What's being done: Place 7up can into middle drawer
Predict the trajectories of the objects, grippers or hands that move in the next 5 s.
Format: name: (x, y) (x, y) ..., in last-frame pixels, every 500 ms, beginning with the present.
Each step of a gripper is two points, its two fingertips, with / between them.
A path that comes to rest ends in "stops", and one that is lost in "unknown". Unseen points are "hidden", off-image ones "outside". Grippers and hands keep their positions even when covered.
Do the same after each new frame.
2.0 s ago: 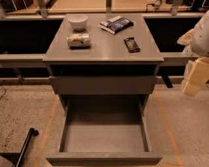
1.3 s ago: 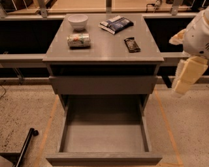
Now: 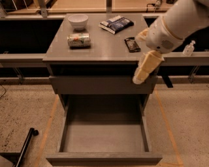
robot gripper with yellow fingers: (136, 81)/(136, 38) (122, 71)/(123, 32) (120, 71)/(123, 34) (113, 70)/(120, 36) (100, 62)/(112, 33) (101, 64)/(114, 36) (96, 62)/(110, 35) (87, 57)/(102, 31) (83, 54)/(98, 29) (79, 52)/(94, 28) (74, 50)/(89, 27)

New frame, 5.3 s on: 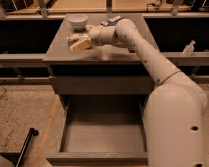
silver 7up can: (79, 40) (78, 40) (77, 40) (78, 40) (80, 40) (84, 39) (92, 45) (102, 51) (105, 54) (107, 66) (107, 86)
robot gripper with yellow fingers: (72, 49)/(86, 27) (72, 48)/(86, 29) (72, 47)/(84, 31) (74, 45)/(82, 33) (77, 44)/(84, 33) (81, 43)/(88, 32) (90, 48)/(96, 37) (100, 55)/(105, 43) (104, 58)/(108, 46) (106, 70)/(110, 58) (106, 89)/(110, 78)

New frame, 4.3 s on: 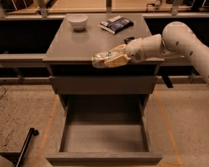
silver 7up can: (106, 60) (107, 79) (108, 103) (106, 107) (104, 114) (102, 121) (101, 127) (99, 130) (98, 134) (100, 137) (104, 142)
robot gripper with yellow fingers: (105, 64)/(109, 52) (106, 83)/(110, 71) (108, 106)/(112, 95) (106, 110)/(109, 99) (103, 117)/(107, 106) (101, 125)/(105, 114) (100, 130)/(104, 119) (99, 133)/(102, 122) (98, 136)/(101, 126) (100, 140)/(104, 130) (99, 142)/(106, 130)

